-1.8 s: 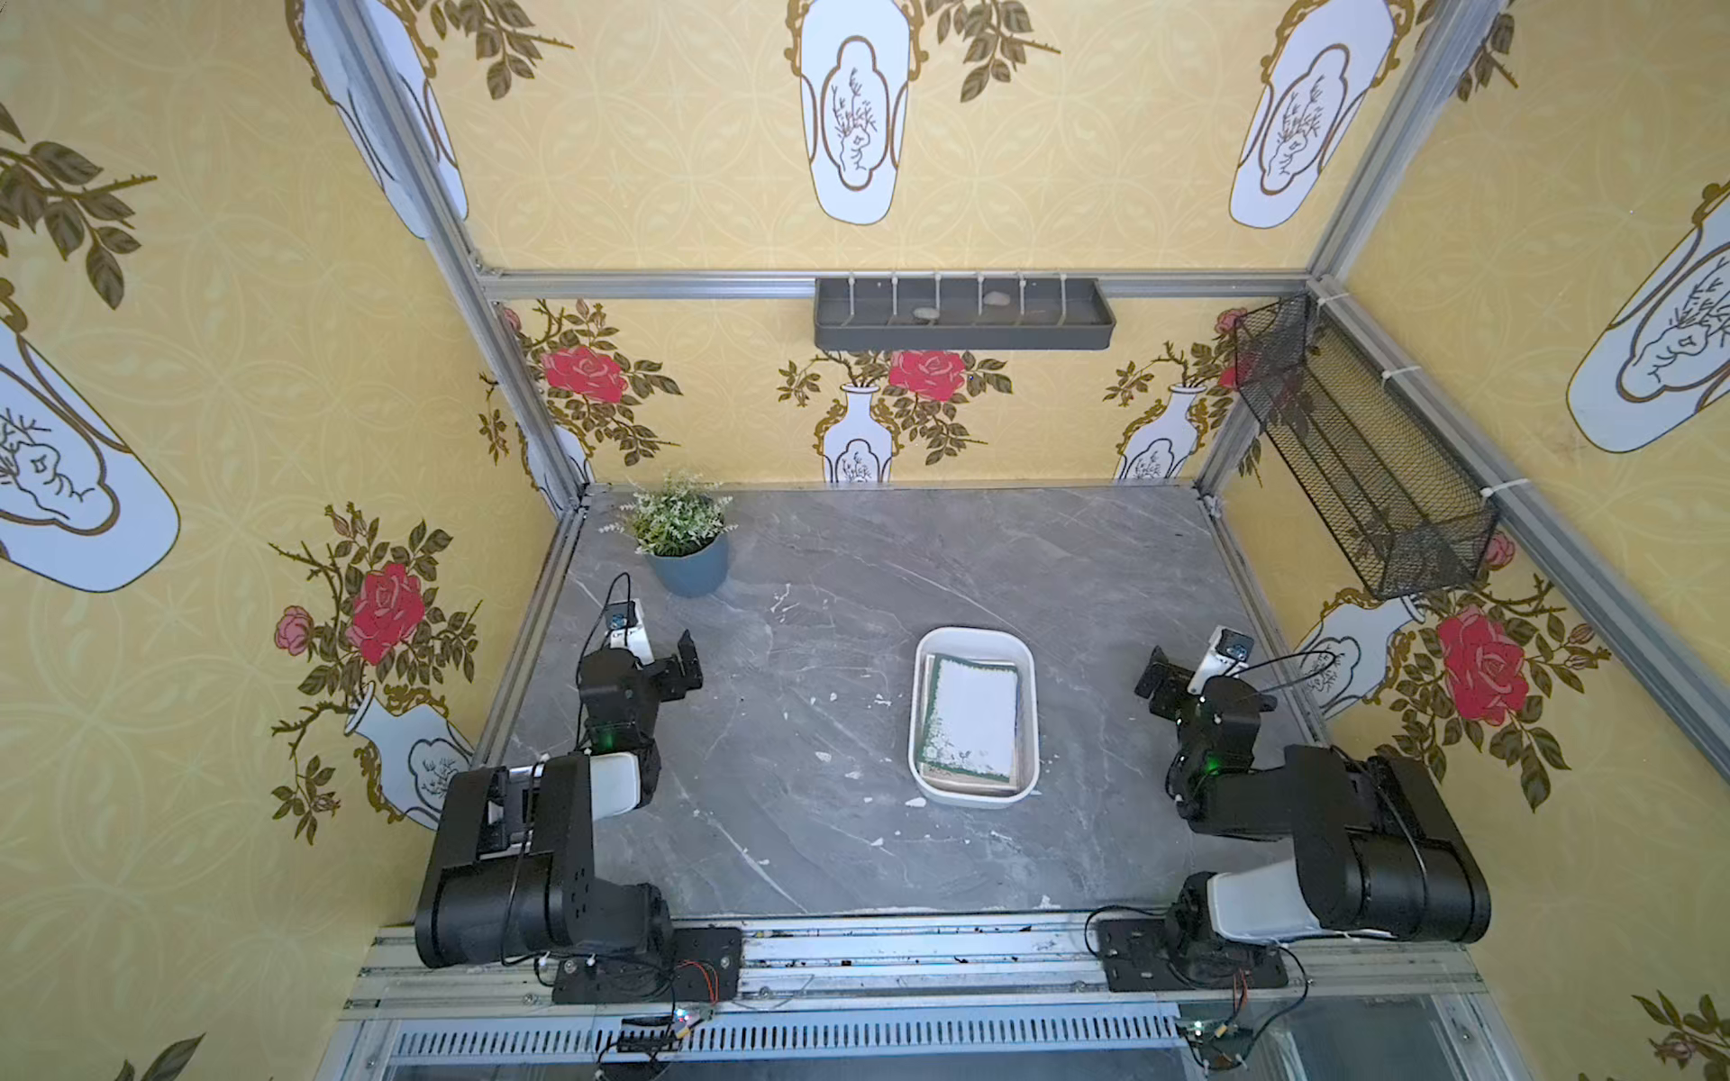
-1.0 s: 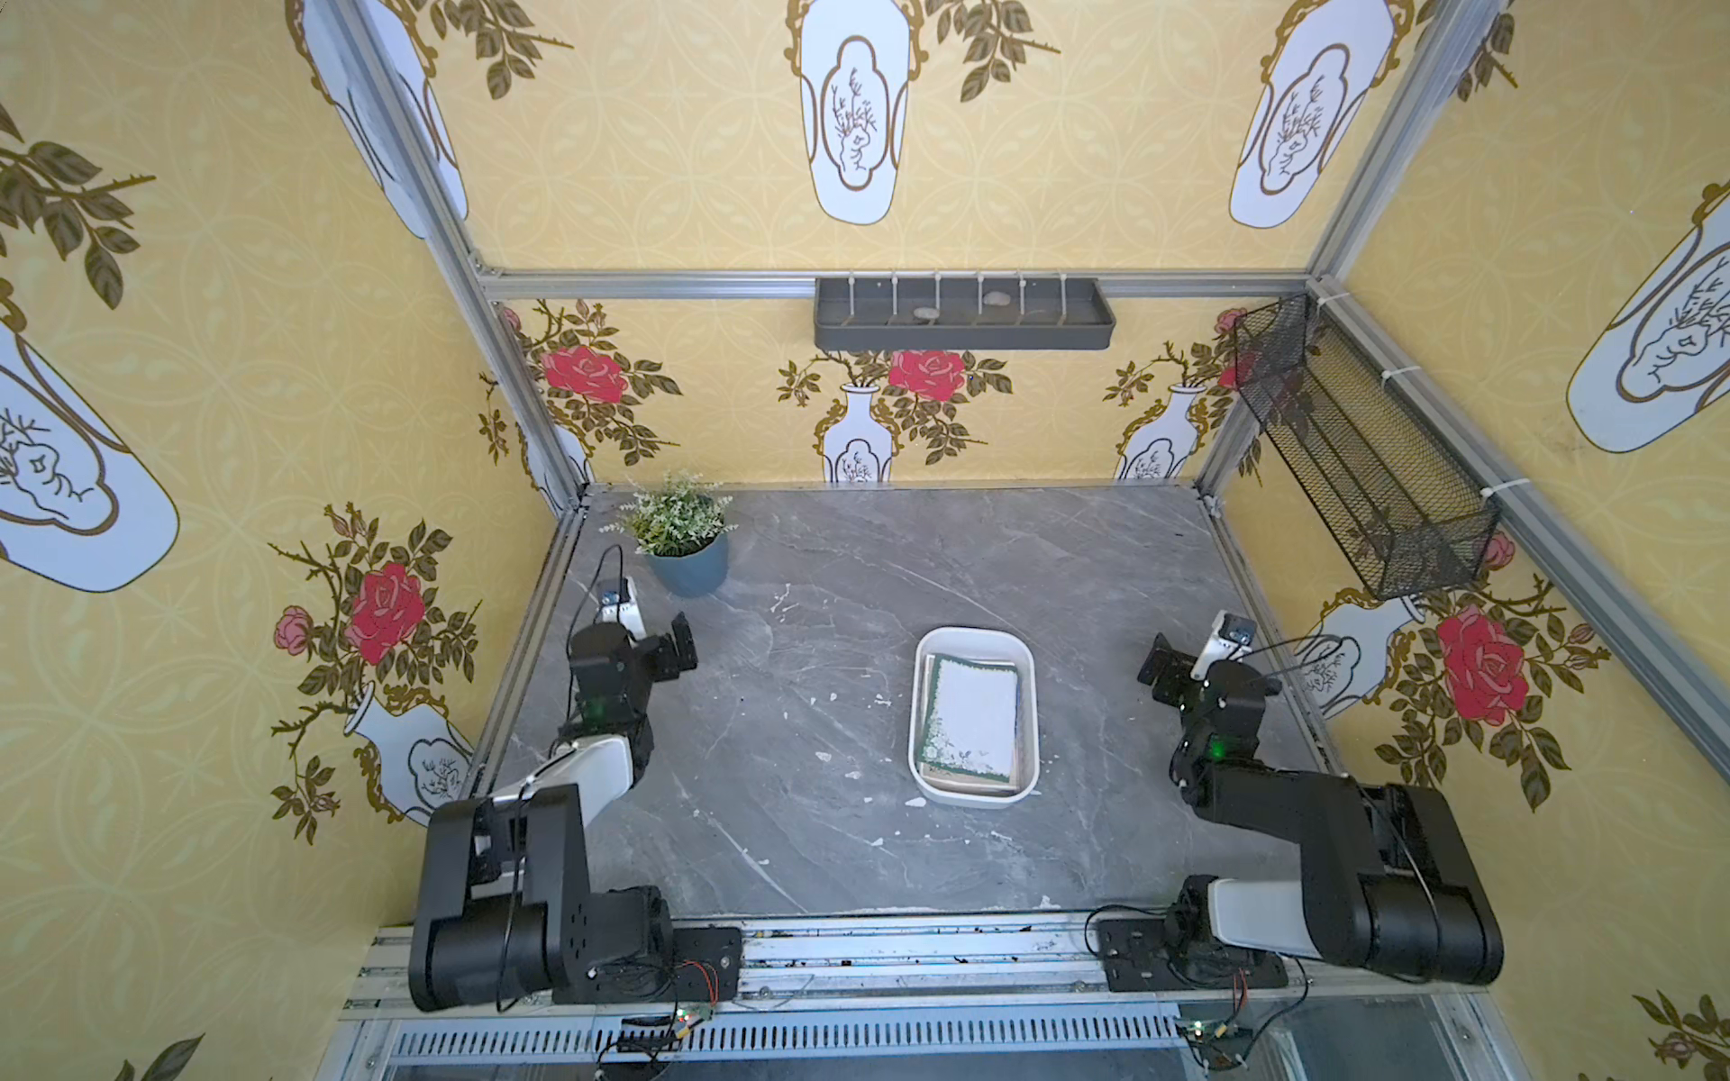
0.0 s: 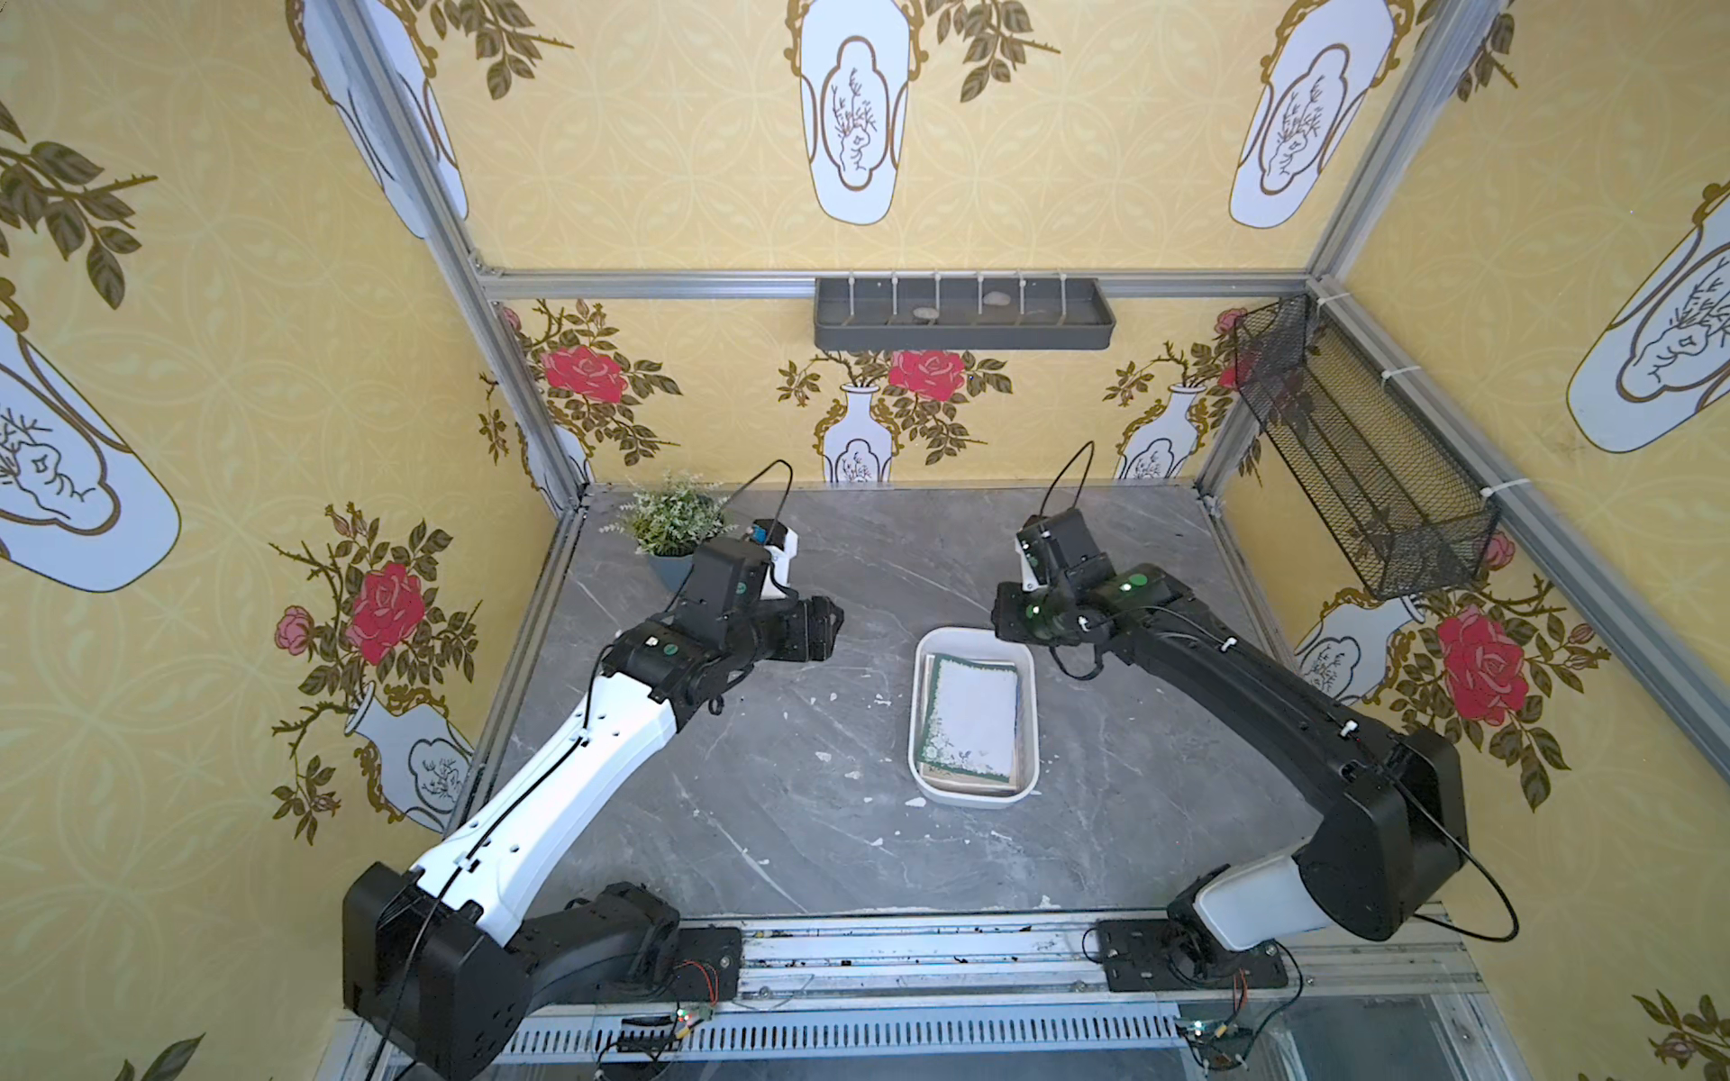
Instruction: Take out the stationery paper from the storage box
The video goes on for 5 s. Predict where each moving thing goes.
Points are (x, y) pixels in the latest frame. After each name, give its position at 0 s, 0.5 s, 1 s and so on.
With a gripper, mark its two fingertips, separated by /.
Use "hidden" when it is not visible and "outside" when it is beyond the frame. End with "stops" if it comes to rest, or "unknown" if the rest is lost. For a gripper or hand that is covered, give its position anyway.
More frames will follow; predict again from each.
white storage box: (973, 716) (973, 716) (984, 716) (1006, 649) (988, 650) stops
green-bordered stationery paper: (970, 719) (970, 719) (981, 719) (1006, 651) (988, 653) (974, 654) (977, 654) (976, 652) (970, 649) (976, 649) (1006, 643)
beige stationery paper: (968, 730) (968, 730) (978, 730) (1003, 659) (985, 659) stops
robot's left gripper: (786, 613)/(839, 615) (798, 644)/(851, 646) (813, 657)/(863, 658) (818, 652)/(869, 653) (807, 656)/(859, 655) (791, 650)/(846, 646) (787, 651)/(842, 647) (786, 652)/(841, 648) (785, 653)/(840, 649) (795, 652)/(849, 648) (874, 589)/(905, 582)
robot's right gripper: (994, 616)/(1013, 619) (1021, 695)/(1055, 701) (1039, 712)/(1049, 715) (1063, 650)/(1066, 650) (1010, 639)/(1034, 639) (966, 620)/(1007, 617) (970, 641)/(1015, 641) (976, 646)/(1004, 647) (999, 633)/(1008, 633) (1008, 623)/(1010, 623) (1009, 574)/(1011, 574)

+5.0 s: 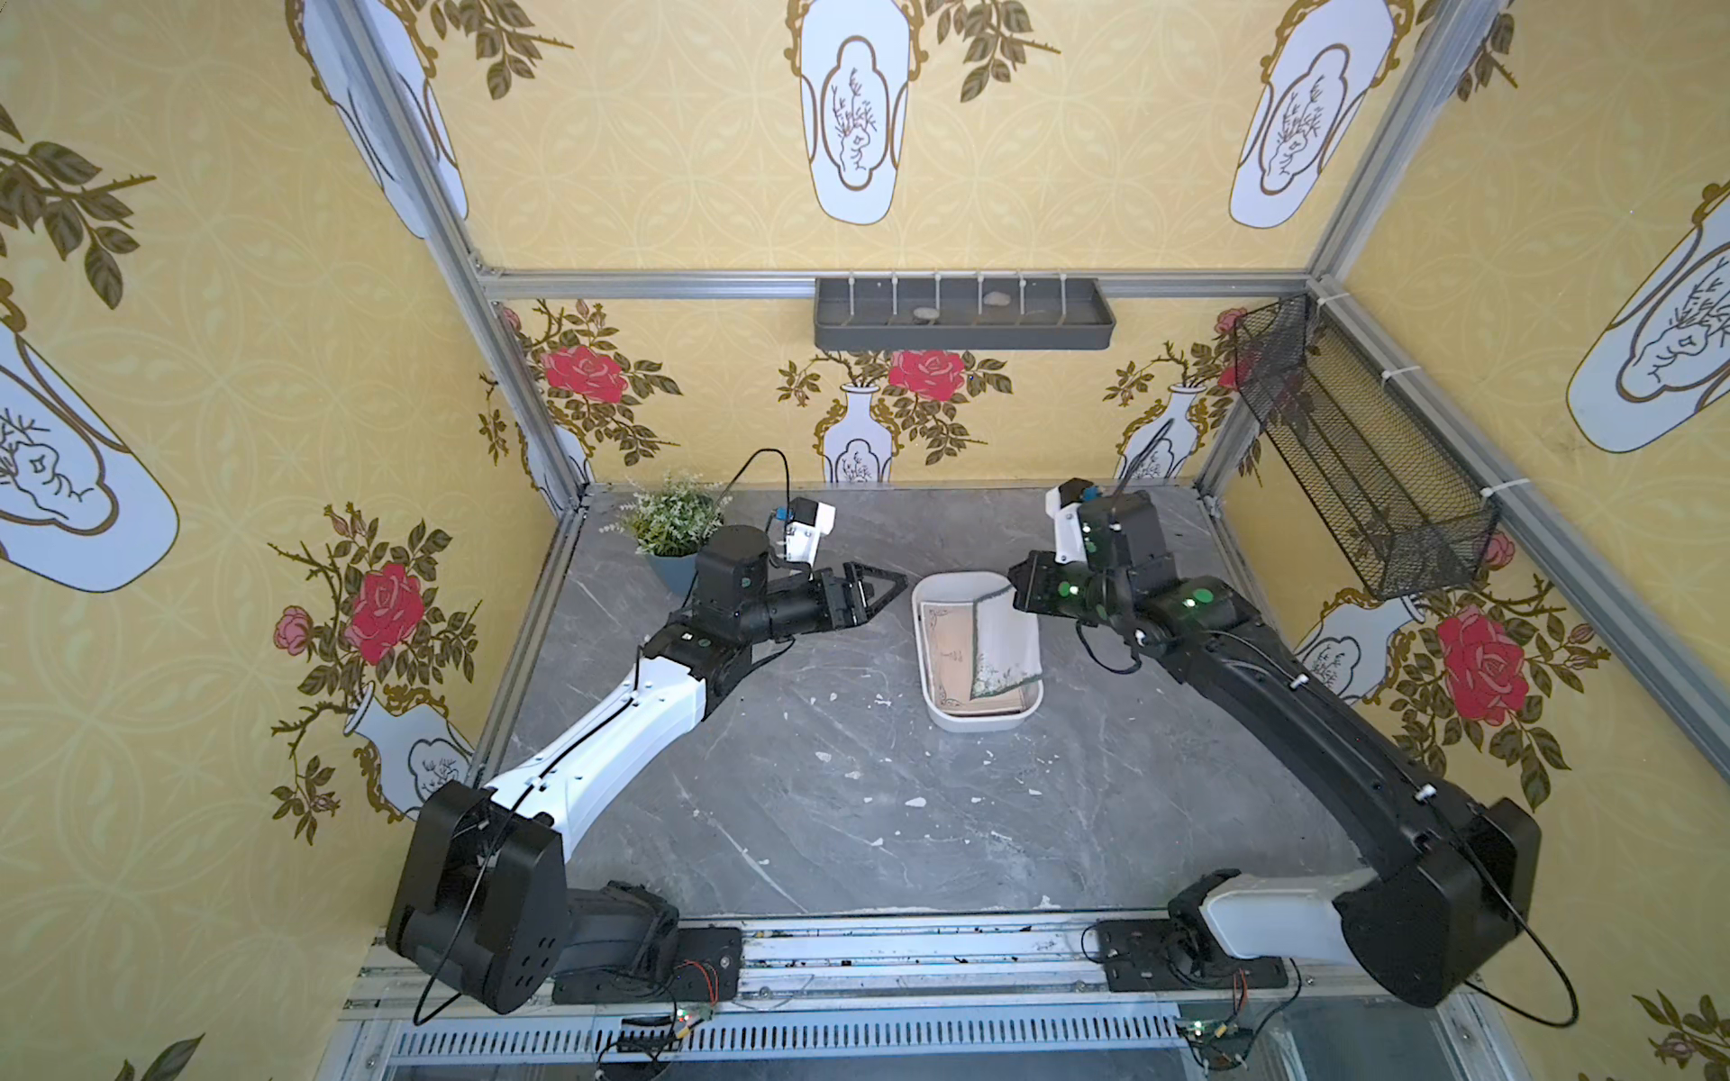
green-bordered stationery paper: (1006, 643) (1006, 643) (1006, 643) (1006, 643) (1022, 576) (968, 546) (931, 551) (895, 557) (826, 630) (818, 670) (821, 676)
robot's left gripper: (874, 589)/(905, 582) (895, 585)/(916, 580) (894, 593)/(916, 587) (891, 596)/(914, 589) (882, 579)/(896, 569) (902, 572)/(909, 564) (933, 570)/(935, 567) (896, 567)/(896, 566) (819, 642)/(820, 641) (813, 678)/(814, 678) (752, 684)/(797, 668)
robot's right gripper: (1009, 574)/(1011, 574) (1051, 600)/(1090, 620) (1032, 626)/(1054, 641) (1030, 625)/(1031, 625) (1031, 561)/(1031, 562) (995, 534)/(995, 535) (963, 542)/(963, 542) (972, 542)/(995, 551) (960, 591)/(1004, 604) (954, 618)/(1004, 626) (963, 632)/(1013, 638)

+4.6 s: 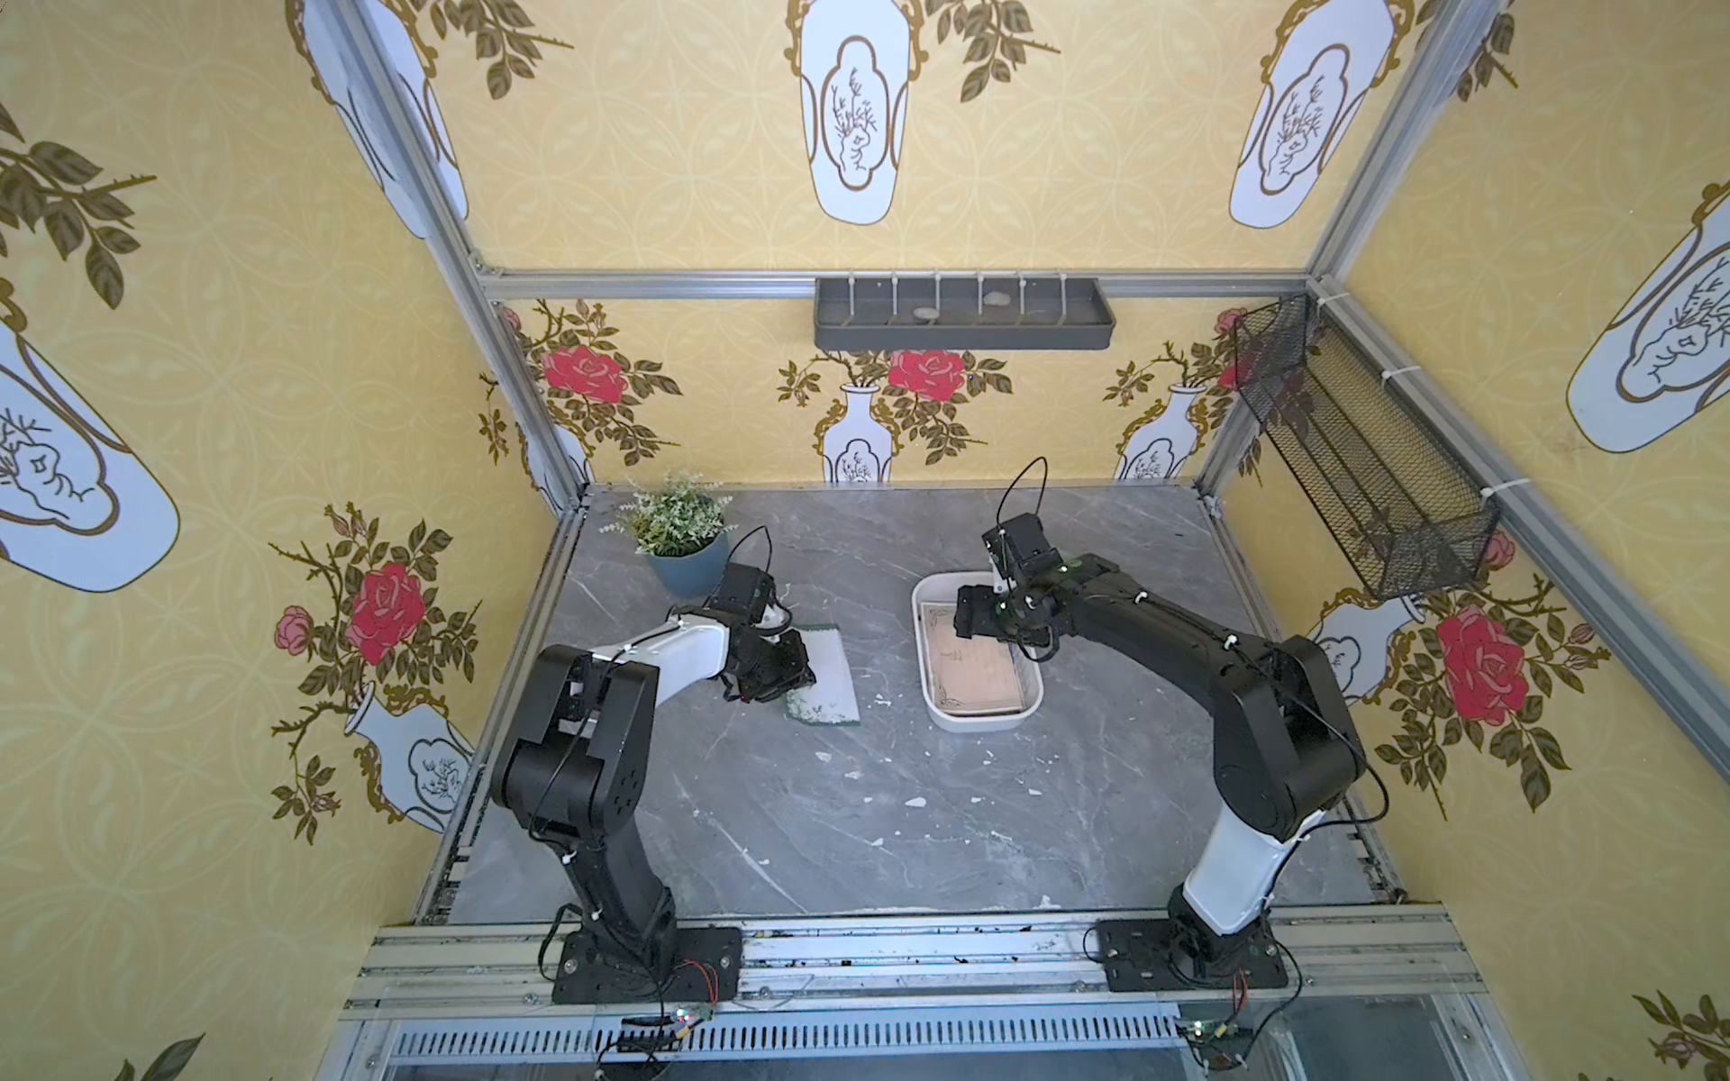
beige stationery paper: (973, 659) (975, 659) (977, 659) (977, 658) (976, 646) (1000, 628) (1012, 609) (996, 601) stops
robot's left gripper: (802, 686)/(815, 679) (739, 675)/(785, 659) (695, 661)/(751, 641) (689, 666)/(746, 647) (721, 653)/(775, 636) (775, 634)/(820, 618) (882, 610)/(917, 602) (937, 604)/(970, 599) (961, 599)/(962, 599) stops
robot's right gripper: (957, 622)/(1007, 629) (963, 635)/(1013, 640) (965, 643)/(1012, 646) (985, 648)/(993, 648) (983, 625)/(988, 625) (1011, 608)/(1014, 608) (1033, 592)/(1035, 592) (1014, 583)/(1017, 584) (985, 574)/(1032, 582) (1057, 569)/(1075, 568) (1036, 585)/(1030, 580)

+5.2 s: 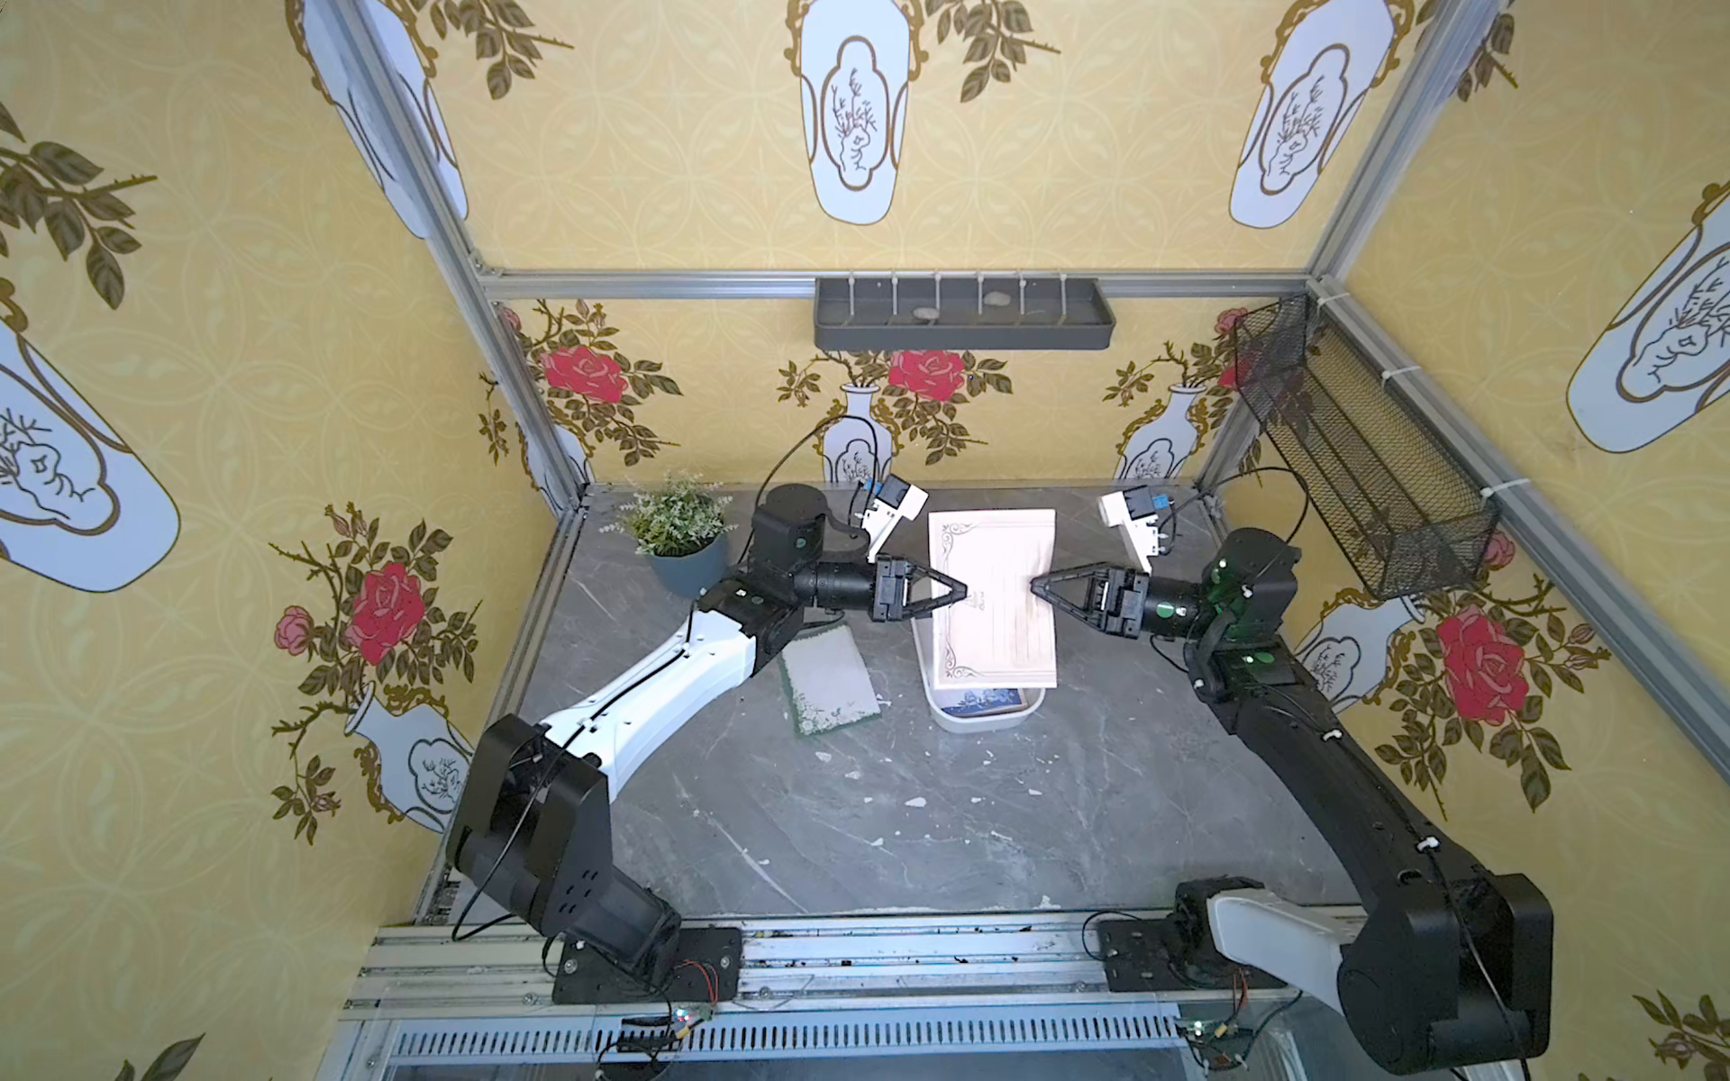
beige stationery paper: (992, 597) (985, 600) (978, 603) (895, 603) (841, 638) (850, 648) stops
blue-bordered stationery paper: (968, 659) (968, 659) (968, 659) (968, 659) (968, 659) (968, 659) (969, 659) (975, 660) (984, 661) (989, 653) (1005, 628)
robot's left gripper: (965, 592)/(965, 592) (961, 592)/(962, 593) (952, 597)/(953, 598) (878, 599)/(880, 599) (830, 631)/(831, 631) (840, 640)/(841, 639) (794, 649)/(833, 635) (733, 655)/(786, 640) (727, 668)/(780, 652) (755, 659)/(804, 643) (826, 629)/(864, 615)
robot's right gripper: (1032, 584)/(1031, 582) (1024, 583)/(1025, 583) (1014, 588)/(1014, 588) (1006, 585)/(1022, 587) (1000, 586)/(1023, 592) (980, 610)/(1012, 616) (961, 644)/(1002, 643) (961, 633)/(1003, 630) (976, 637)/(991, 635) (988, 616)/(996, 615) (1002, 593)/(1012, 593)

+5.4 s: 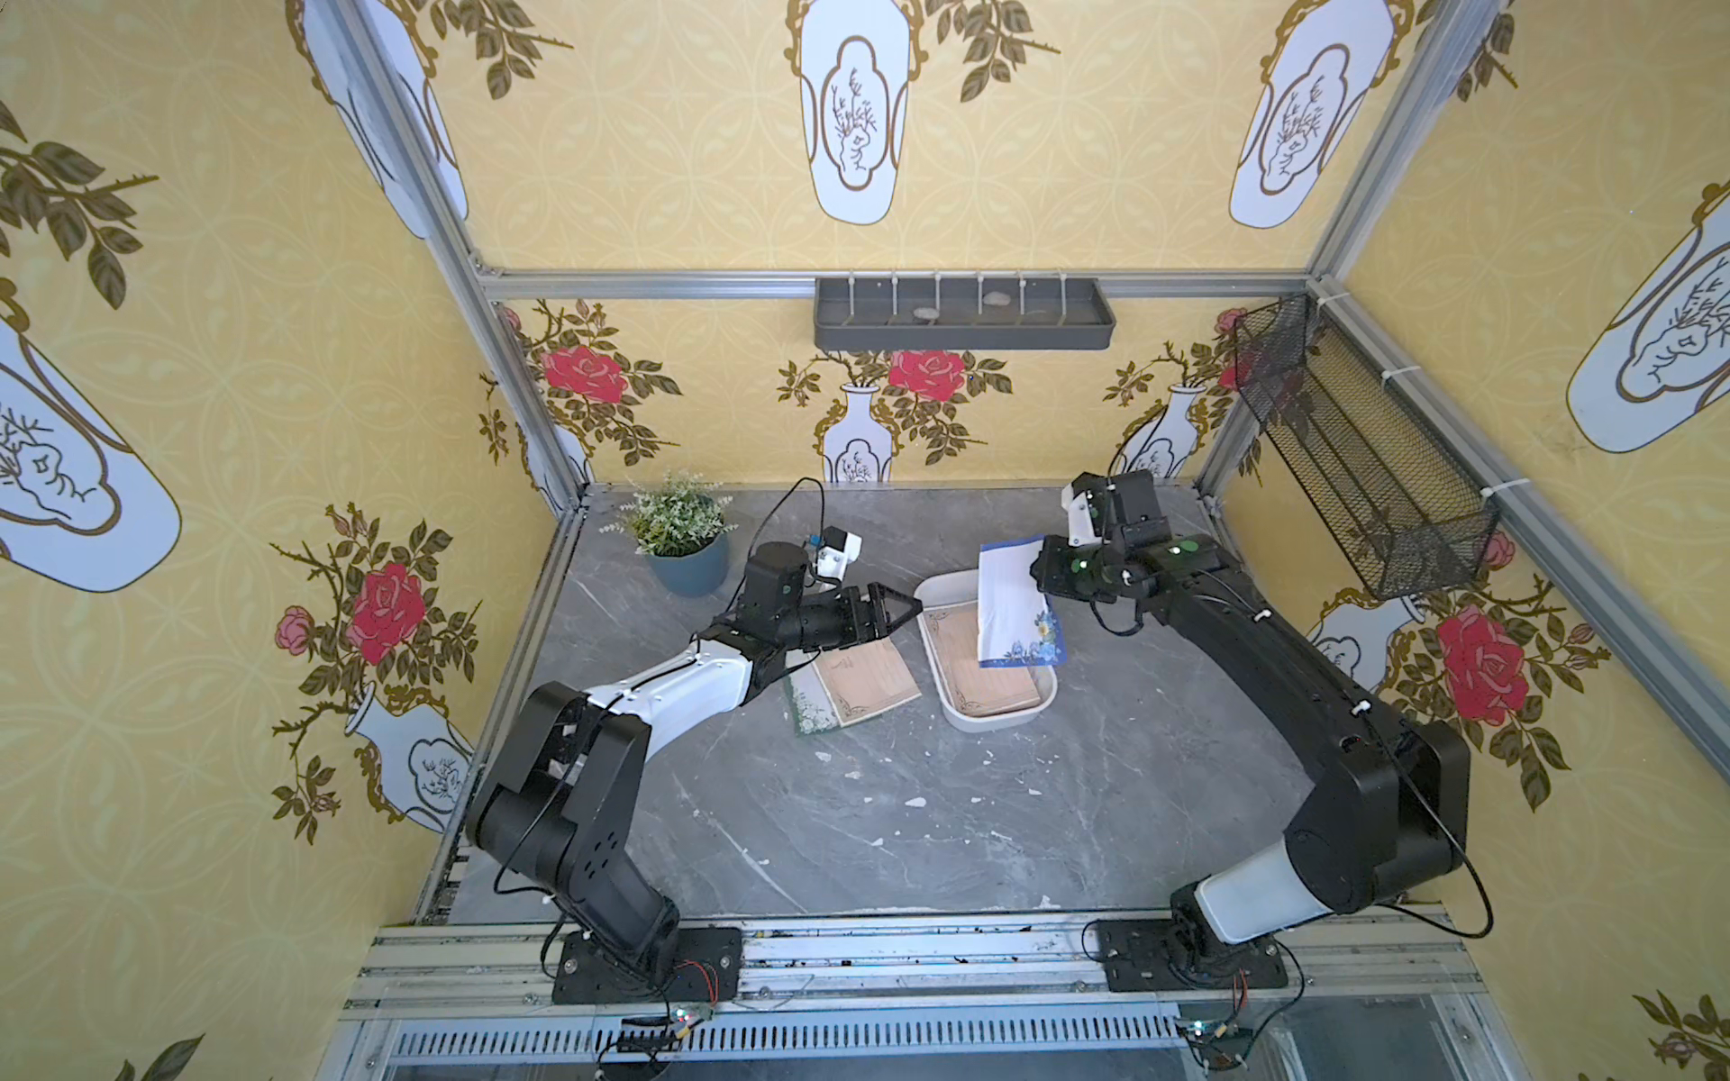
blue-bordered stationery paper: (1019, 603) (989, 586) (987, 592) (987, 588) (995, 573) (999, 576) (1001, 579) (991, 584) (965, 595) (930, 610) (813, 665)
robot's left gripper: (892, 617)/(921, 607) (942, 601)/(967, 593) (969, 598)/(973, 597) (971, 595)/(971, 595) (977, 583)/(977, 583) (977, 584)/(977, 584) (975, 585)/(975, 585) (971, 589)/(971, 589) (965, 598)/(965, 598) (915, 617)/(916, 617) (802, 669)/(803, 669)

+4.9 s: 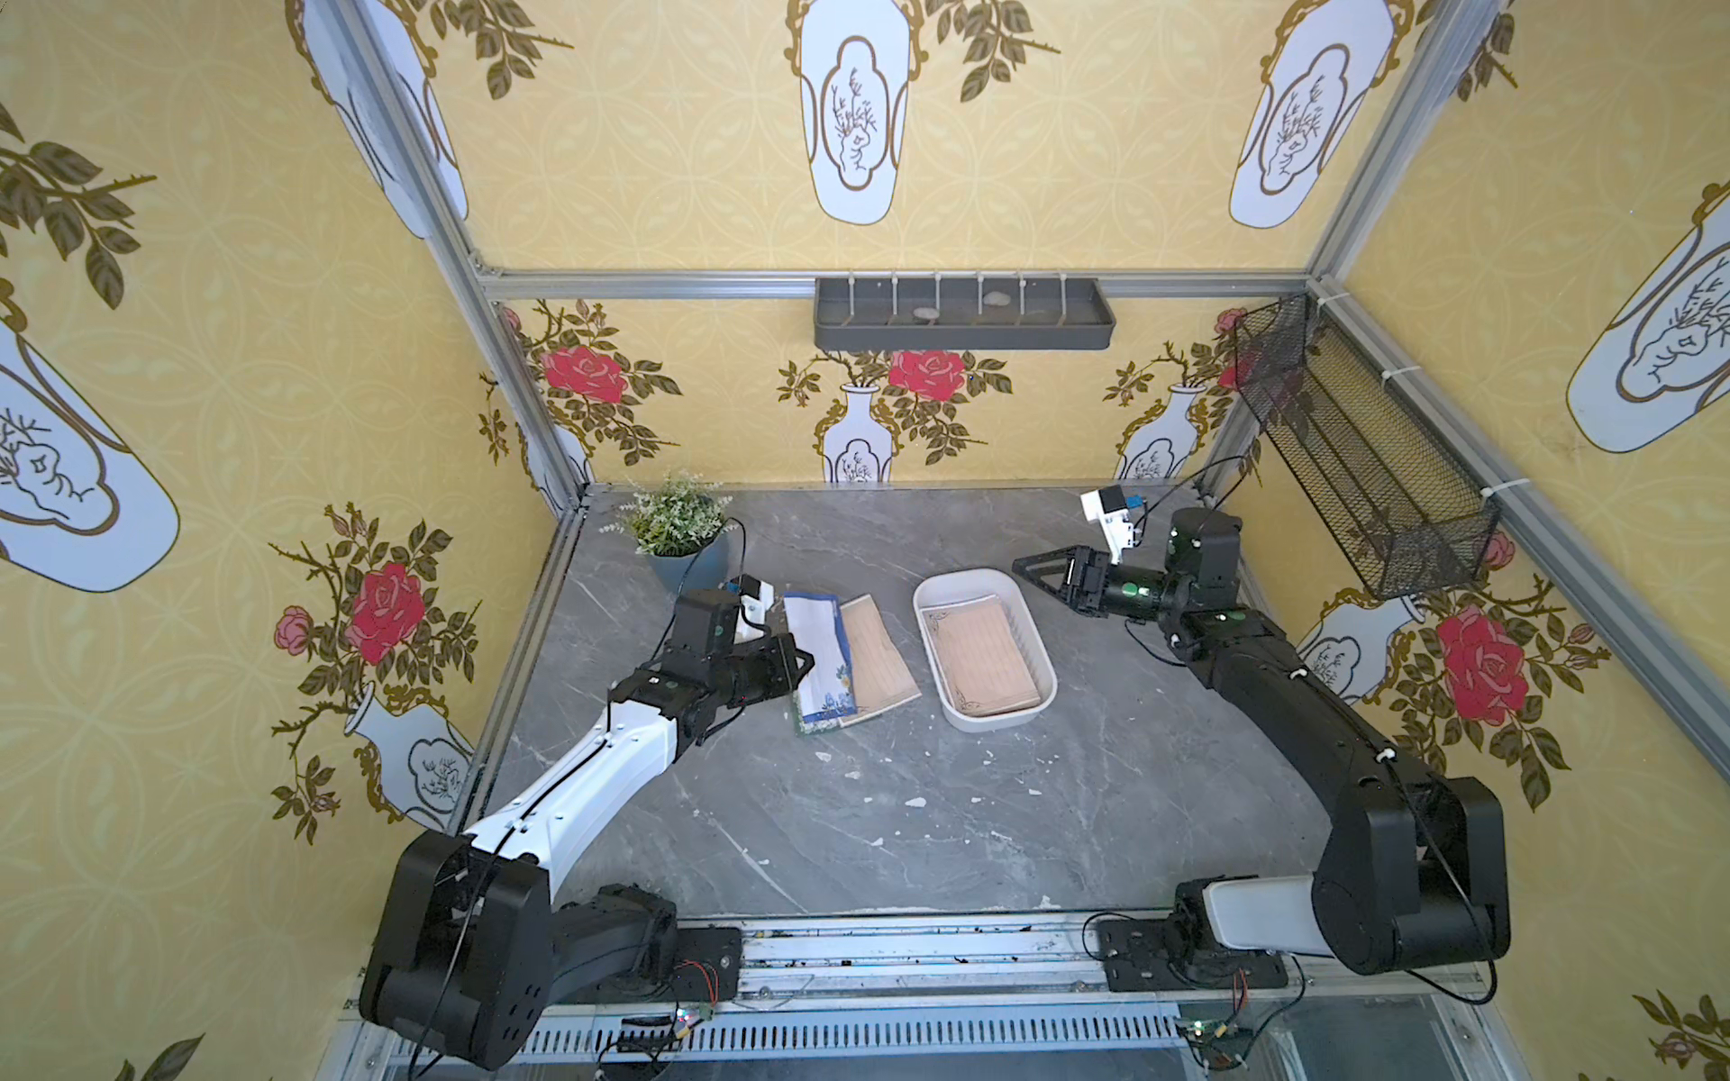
beige stationery paper: (984, 657) (984, 657) (984, 657) (987, 657) (987, 657) (985, 657) (987, 657) (988, 656) (992, 651) (1001, 643) (1016, 630)
robot's left gripper: (812, 661)/(813, 661) (788, 686)/(788, 686) (737, 693)/(783, 672) (705, 685)/(759, 662) (708, 695)/(762, 671) (711, 695)/(764, 671) (714, 694)/(767, 670) (717, 696)/(769, 672) (719, 696)/(771, 671) (764, 669)/(809, 647) (851, 629)/(887, 614)
robot's right gripper: (1015, 565)/(1028, 575) (997, 571)/(1013, 582) (970, 594)/(1006, 602) (964, 638)/(1010, 637) (976, 652)/(1013, 650) (995, 645)/(997, 644) (993, 639)/(1002, 638) (988, 647)/(1017, 646) (1000, 641)/(1010, 641) (1014, 628)/(1018, 628) (1039, 604)/(1041, 604)

